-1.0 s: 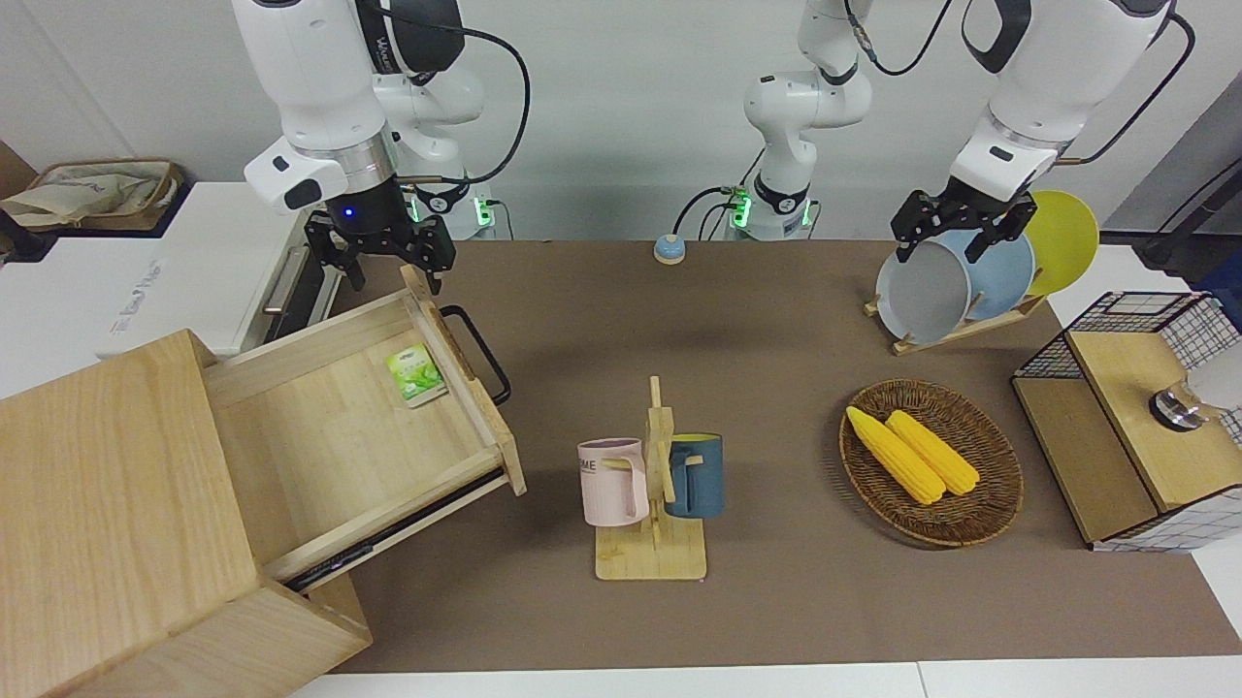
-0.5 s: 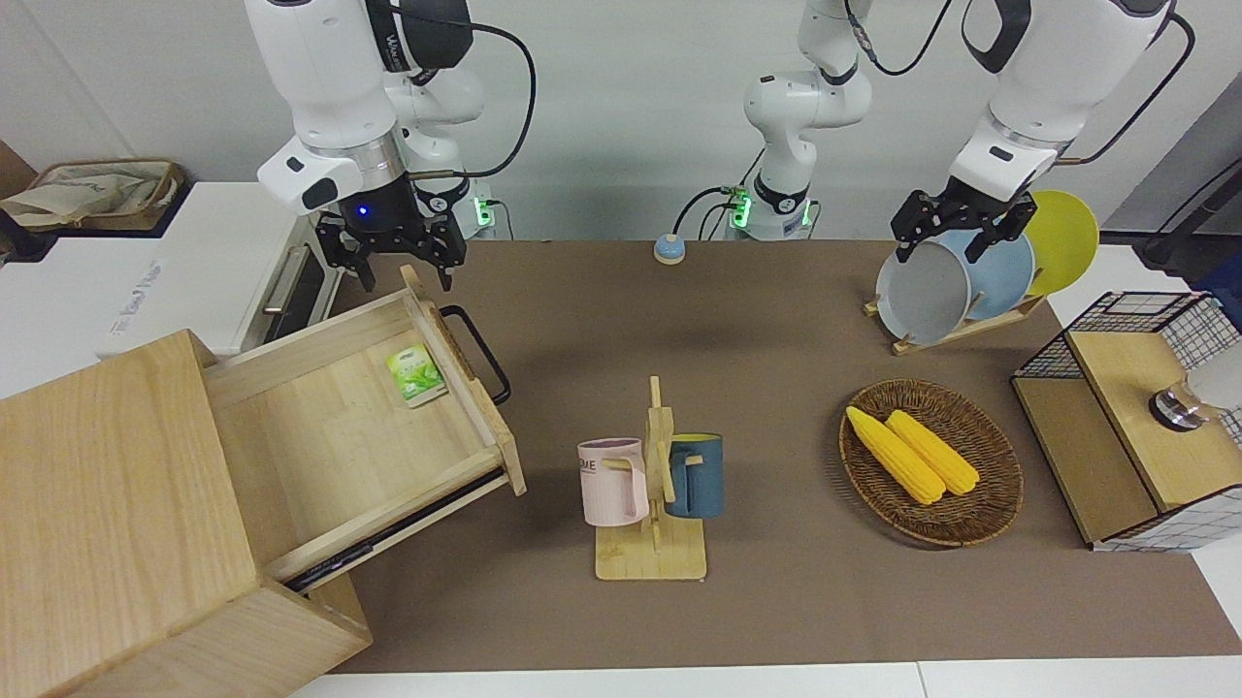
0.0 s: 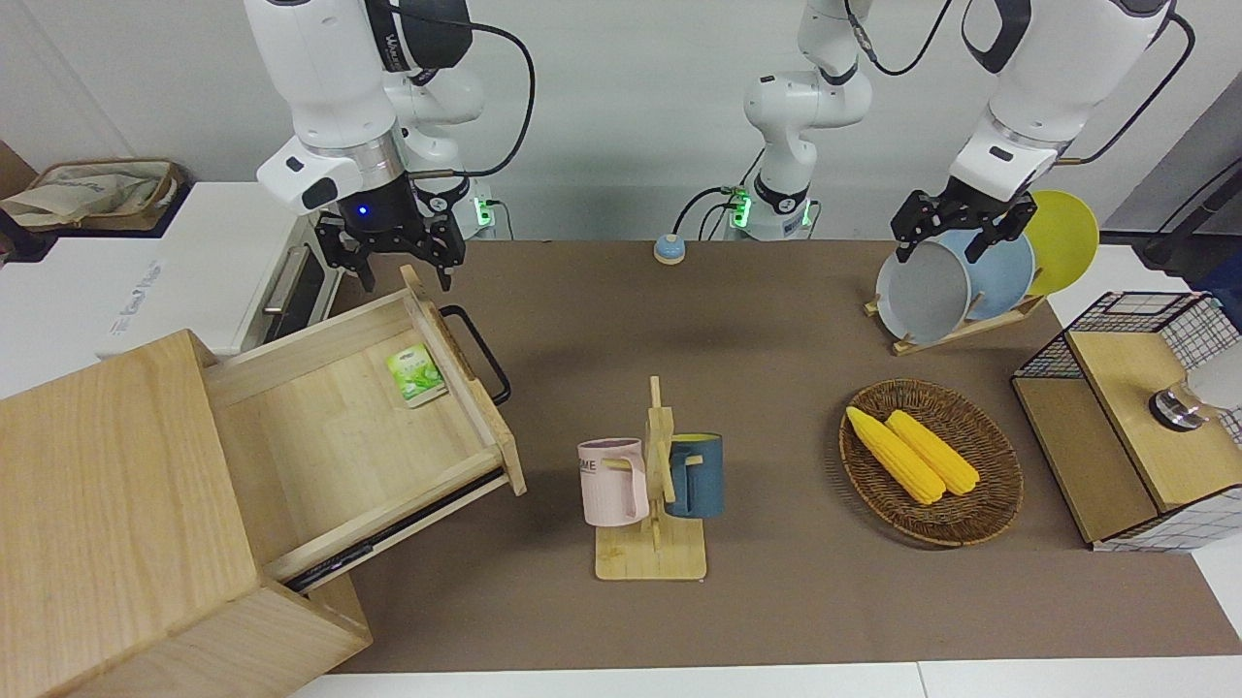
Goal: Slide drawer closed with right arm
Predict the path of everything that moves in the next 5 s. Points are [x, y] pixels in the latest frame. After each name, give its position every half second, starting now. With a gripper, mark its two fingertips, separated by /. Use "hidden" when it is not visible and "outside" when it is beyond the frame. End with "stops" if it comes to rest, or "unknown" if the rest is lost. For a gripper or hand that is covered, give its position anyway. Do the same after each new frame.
wooden drawer with black handle: [353, 430] [353, 430] [353, 430] [353, 430] [353, 430] [353, 430] [353, 430] [353, 430] [346, 433] [310, 450] [258, 473]
small green box: [415, 374] [415, 374] [415, 374] [415, 374] [415, 374] [415, 374] [415, 374] [415, 375] [408, 378] [371, 394] [318, 417]
robot's right gripper: [373, 287]/[443, 285] [401, 290]/[419, 290] [413, 287]/[414, 287] [487, 266]/[488, 266] [515, 270]/[516, 270] [525, 316]/[526, 316] [534, 341]/[535, 341] [523, 357]/[524, 358] [498, 379]/[498, 380] [460, 393]/[460, 393] [414, 407]/[414, 408]

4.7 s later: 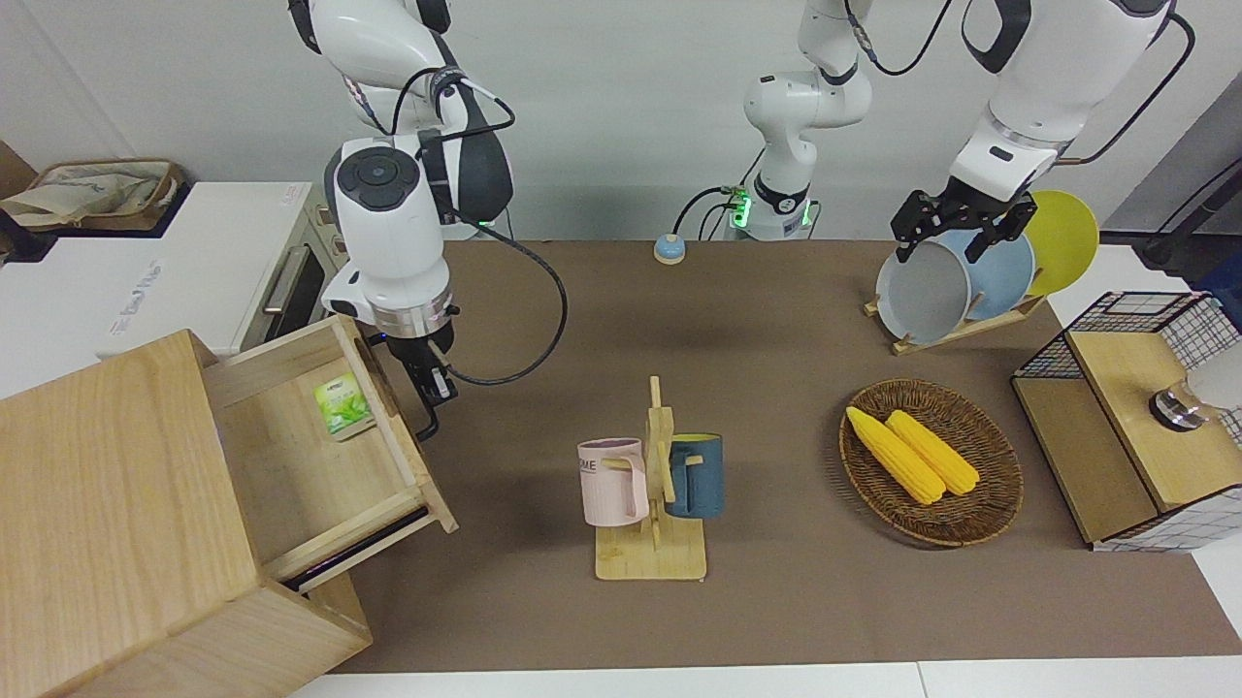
wooden drawer with black handle: [283, 461] [236, 483] [201, 500] [167, 516] [151, 523] stops
small green box: [344, 405] [296, 427] hidden hidden hidden hidden hidden hidden hidden hidden hidden
robot's right gripper: [439, 399]/[439, 400] [390, 414]/[391, 414] [344, 424]/[345, 424] [307, 434]/[307, 434] [307, 434]/[308, 434] [365, 428]/[365, 428] [455, 361]/[455, 362] [484, 296]/[484, 296] [463, 279]/[463, 279] [424, 288]/[429, 288] [393, 286]/[446, 286]

